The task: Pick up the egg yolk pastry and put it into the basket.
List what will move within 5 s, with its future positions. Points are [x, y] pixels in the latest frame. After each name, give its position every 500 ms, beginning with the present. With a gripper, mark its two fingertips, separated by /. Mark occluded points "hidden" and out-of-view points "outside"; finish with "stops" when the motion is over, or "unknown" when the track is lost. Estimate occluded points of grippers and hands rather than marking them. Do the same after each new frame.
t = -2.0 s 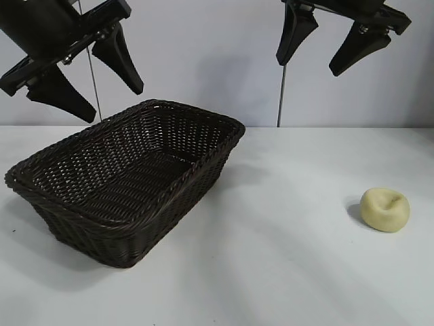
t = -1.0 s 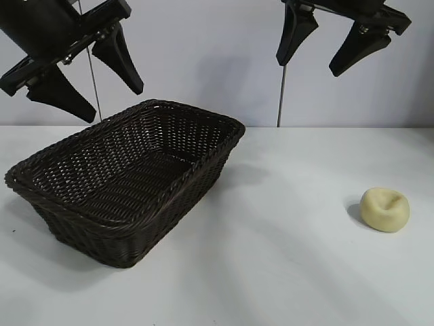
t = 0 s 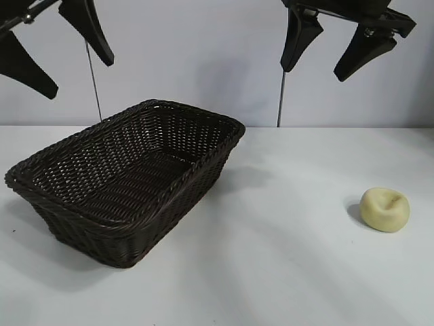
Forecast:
dark wicker basket: [126, 181] [126, 181] [126, 181] [126, 181] [126, 181] [126, 181] [127, 181] [127, 179] [142, 156] [160, 147] [169, 165]
left gripper: [54, 95]/[111, 62] [6, 107]/[68, 75] [0, 162]/[49, 123] [2, 176]/[46, 135] [6, 202]/[55, 158] [18, 235]/[67, 192] [33, 230]/[59, 201] [44, 224]/[53, 205] [50, 191]/[60, 172] [54, 167]/[69, 154] [54, 160]/[77, 158]

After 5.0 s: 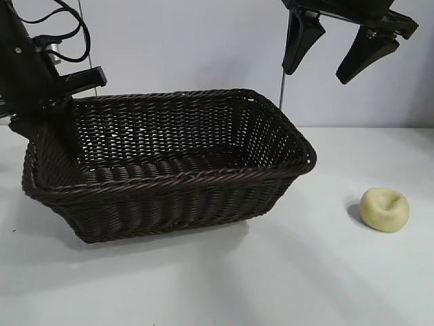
dark wicker basket: [168, 165] [177, 165] [182, 180] [184, 187] stops
left gripper: [52, 160]/[75, 158] [76, 155]/[96, 153] [89, 165]/[107, 164] [93, 170]/[113, 169] [82, 150]/[130, 144] [76, 110]/[122, 98] [45, 117]/[98, 101] [74, 113]/[124, 86] [77, 110]/[127, 81] stops
right gripper: [288, 73]/[342, 82] [287, 73]/[342, 82] [287, 73]/[341, 82] [286, 73]/[341, 82] [285, 73]/[340, 82] [285, 73]/[340, 82] [285, 73]/[340, 82] [285, 73]/[340, 82] [285, 73]/[340, 82] [315, 79]/[372, 86] [373, 91]/[432, 94]

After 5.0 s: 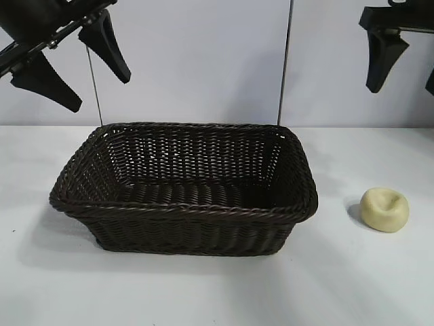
pale yellow egg yolk pastry: [384, 210] [384, 210] [384, 210] [385, 210] [386, 209] [392, 184] [402, 122] [372, 95] [294, 101] [240, 127] [222, 165]
right gripper: [373, 91]/[432, 94] [373, 114]/[431, 117] [367, 180]/[426, 183] [370, 202]/[415, 202] [379, 215]/[404, 208] [385, 192]/[408, 181] [393, 129]/[415, 115] [361, 101]/[388, 94] [285, 108]/[311, 98] [230, 132]/[258, 123] [209, 159]/[240, 157]

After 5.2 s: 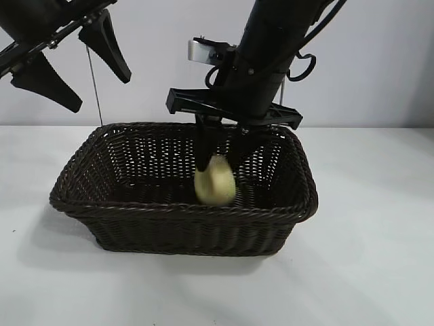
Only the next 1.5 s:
pale yellow egg yolk pastry: [215, 181] [213, 200] stops
right gripper: [201, 170]/[233, 170] [200, 140]/[257, 144] [245, 91]/[301, 100] [286, 88]/[342, 97]

